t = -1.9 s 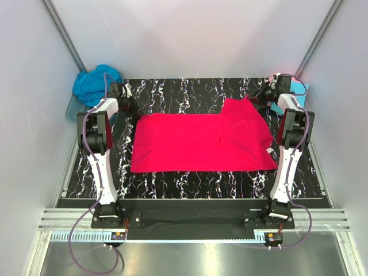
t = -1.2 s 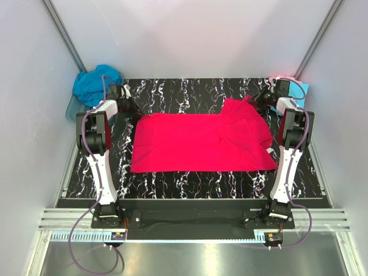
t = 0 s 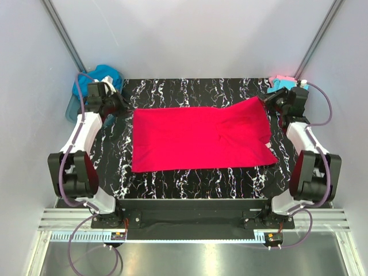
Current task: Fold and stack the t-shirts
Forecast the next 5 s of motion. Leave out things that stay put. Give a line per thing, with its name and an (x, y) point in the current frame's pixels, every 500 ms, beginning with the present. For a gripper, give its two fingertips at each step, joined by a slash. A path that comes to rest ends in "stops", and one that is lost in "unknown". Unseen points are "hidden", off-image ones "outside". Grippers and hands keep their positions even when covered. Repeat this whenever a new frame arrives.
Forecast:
red t-shirt: (203, 136) (201, 141) (199, 146) (199, 150) (202, 152) (202, 153) (202, 153) (202, 154) (200, 155) stops
left gripper: (134, 109)/(133, 110) (130, 119)/(129, 120) (126, 128)/(125, 129) (126, 137)/(125, 138) (128, 151)/(127, 152) (129, 159)/(128, 160) (128, 163)/(128, 164) (128, 165)/(127, 167) (128, 162)/(125, 169) (130, 156)/(121, 167) (135, 156)/(123, 168)
right gripper: (259, 97)/(260, 99) (264, 109)/(265, 110) (270, 120)/(270, 122) (272, 129)/(272, 131) (269, 144)/(270, 146) (269, 152)/(270, 154) (270, 154)/(270, 156) (270, 156)/(270, 157) (269, 150)/(271, 161) (266, 144)/(269, 160) (262, 145)/(266, 164)

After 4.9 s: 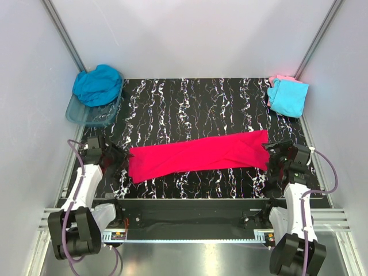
red t-shirt: (200, 155) (200, 155) (200, 155) (200, 155) (198, 154) (196, 150) (191, 145) (185, 140) (179, 136) stops
left gripper: (134, 155)/(122, 168) (141, 158)/(129, 168) (153, 148)/(141, 155) (152, 140)/(140, 146) (150, 135)/(138, 143) (147, 134)/(135, 143) (145, 137)/(133, 146) (144, 142)/(132, 150) (143, 146)/(131, 155) (140, 149)/(128, 157) (139, 145)/(127, 153)
right gripper: (262, 144)/(266, 164) (262, 148)/(265, 167) (261, 148)/(266, 168) (262, 149)/(265, 168) (263, 151)/(264, 162) (263, 141)/(264, 146) (252, 125)/(253, 129) (231, 106)/(235, 111) (212, 87)/(217, 94) (227, 74)/(240, 87) (218, 95)/(231, 109)

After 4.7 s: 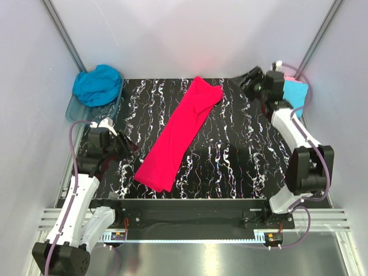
red t-shirt: (179, 136) (179, 136) (179, 136) (178, 136) (181, 136) (198, 136) (203, 133) stops
left gripper: (139, 148)/(127, 157) (138, 142)/(127, 150) (138, 136)/(126, 144) (136, 133)/(124, 141) (133, 132)/(122, 140) (132, 128)/(121, 138) (137, 139)/(125, 148) (149, 149)/(137, 157) (165, 156)/(153, 163) (180, 169)/(169, 174) (194, 184)/(182, 190)
right gripper: (231, 79)/(244, 94) (207, 110)/(219, 122) (184, 140)/(194, 149) (174, 154)/(183, 161) (179, 156)/(185, 161) (207, 156)/(210, 159) (210, 151)/(214, 154) (214, 149)/(219, 154) (219, 151)/(226, 158) (222, 156)/(231, 165) (219, 167)/(230, 176)

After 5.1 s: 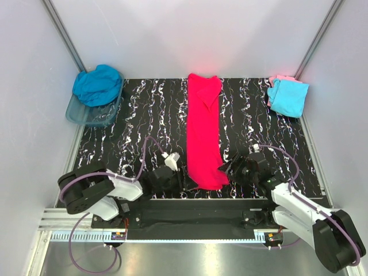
left gripper: (198, 185)/(187, 191) (194, 183)/(184, 190) (191, 182)/(181, 189) (190, 183)/(181, 189) (190, 182)/(184, 187) (189, 181)/(184, 185) (187, 178)/(184, 181) (183, 164)/(181, 167) (179, 171)/(177, 174) stops
right gripper: (218, 168)/(229, 178) (214, 174)/(225, 182) (211, 178)/(221, 186) (211, 178)/(221, 185) (213, 181)/(218, 185) (214, 180)/(219, 183) (215, 176)/(219, 179) (213, 166)/(217, 170) (213, 176)/(221, 183) (204, 179)/(214, 186) (197, 183)/(205, 189)

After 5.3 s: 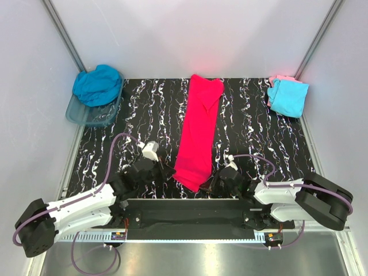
red t-shirt: (199, 132) (199, 132) (198, 132) (199, 132) (201, 134) (201, 135) (201, 134) (200, 134) (201, 133) (202, 126) (203, 121)
left gripper: (176, 171)/(174, 174) (176, 172)/(174, 175) (175, 174)/(173, 177) (176, 177)/(174, 180) (180, 179)/(178, 182) (180, 179)/(178, 182) (180, 179)/(178, 182) (179, 178)/(177, 181) (180, 175)/(179, 178) (183, 163)/(181, 166) (186, 148)/(184, 150)
right gripper: (200, 186)/(204, 189) (197, 184)/(201, 188) (196, 184)/(200, 188) (200, 185)/(204, 189) (210, 187)/(213, 190) (206, 185)/(213, 191) (201, 184)/(209, 190) (201, 186)/(206, 189) (207, 183)/(211, 186) (211, 169)/(214, 172) (213, 154)/(216, 156)

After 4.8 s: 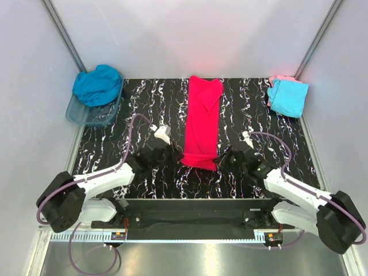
red t-shirt: (202, 122) (203, 119) (203, 116) (203, 116) (203, 116) (203, 116) (203, 116) (203, 115) (204, 114) stops
left gripper: (184, 156)/(182, 158) (188, 136)/(186, 139) (188, 122)/(186, 124) (189, 117)/(183, 121) (177, 116)/(167, 126) (177, 152)/(165, 162) (174, 161)/(162, 172) (172, 165)/(160, 177) (170, 167)/(158, 178) (168, 168)/(156, 179) (167, 168)/(155, 179)
right gripper: (213, 160)/(216, 163) (213, 144)/(216, 147) (211, 127)/(215, 129) (207, 110)/(216, 119) (211, 111)/(224, 122) (209, 125)/(219, 131) (209, 123)/(217, 128) (211, 124)/(215, 126) (215, 116)/(218, 119) (216, 113)/(220, 115) (218, 111)/(225, 115)

